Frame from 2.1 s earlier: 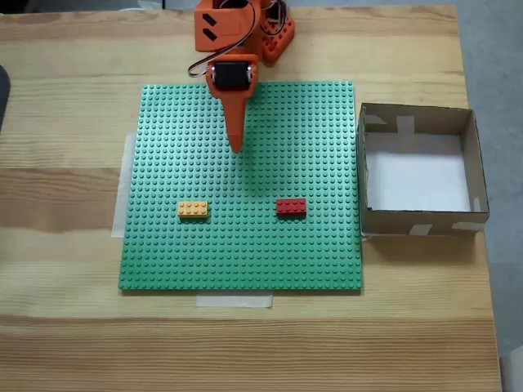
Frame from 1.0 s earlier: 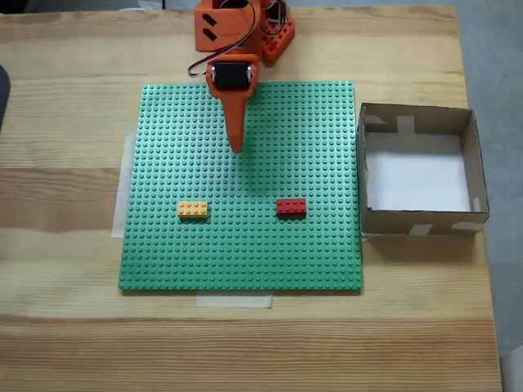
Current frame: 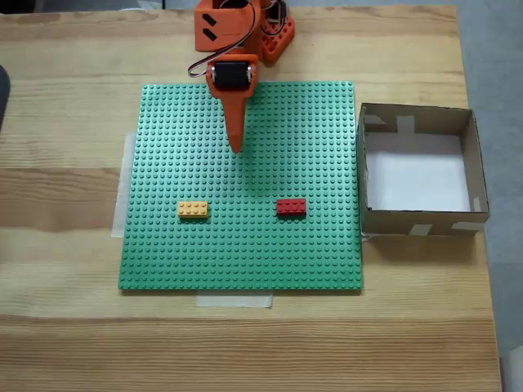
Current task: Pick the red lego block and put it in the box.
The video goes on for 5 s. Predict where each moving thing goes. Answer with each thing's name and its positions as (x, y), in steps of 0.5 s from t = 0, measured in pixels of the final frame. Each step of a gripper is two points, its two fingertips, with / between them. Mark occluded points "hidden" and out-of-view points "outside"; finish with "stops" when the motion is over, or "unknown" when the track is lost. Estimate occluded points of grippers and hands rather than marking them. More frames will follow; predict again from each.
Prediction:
orange gripper: (236, 152)/(236, 149) (236, 152)/(236, 149) (236, 152)/(236, 149) (236, 152)/(236, 149) (236, 152)/(236, 149) (236, 152)/(236, 149) (237, 150)/(237, 147) (247, 146)/(247, 142) (253, 153)/(252, 144) (260, 166)/(257, 150) (269, 182)/(266, 163)

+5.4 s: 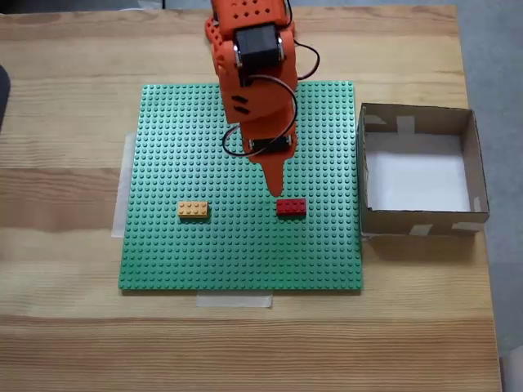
red lego block: (291, 207) (291, 207) (291, 207) (291, 207) (291, 207) (291, 207) (291, 207) (291, 204) (286, 190) (285, 163) (348, 128)
orange gripper: (276, 195)/(272, 172) (284, 216)/(280, 191) (291, 224)/(286, 198) (298, 229)/(292, 203) (297, 226)/(292, 202) (291, 226)/(287, 201) (290, 222)/(288, 202) (293, 214)/(290, 198) (288, 201)/(285, 185) (289, 173)/(285, 158) (356, 134)/(347, 123)

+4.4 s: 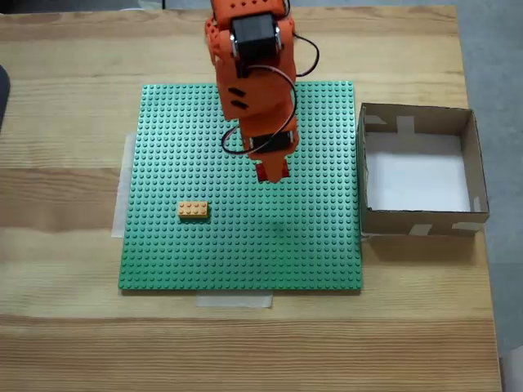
red lego block: (272, 171) (338, 131) (386, 112) (407, 141) (411, 156) (415, 170) (418, 181) stops
orange gripper: (275, 181)/(271, 166) (346, 138)/(338, 127) (394, 118)/(384, 108) (416, 148)/(405, 136) (420, 160)/(409, 150) (425, 173)/(413, 163) (430, 182)/(417, 172) (436, 175)/(419, 163) (418, 156)/(403, 145) (341, 151)/(335, 141) (290, 131)/(288, 126)

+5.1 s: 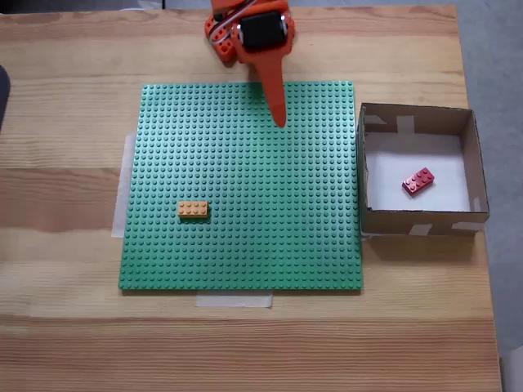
orange gripper: (281, 127)/(280, 122) (259, 113)/(259, 111) (247, 130)/(247, 128) (239, 147)/(239, 144) (237, 150)/(237, 147) stops

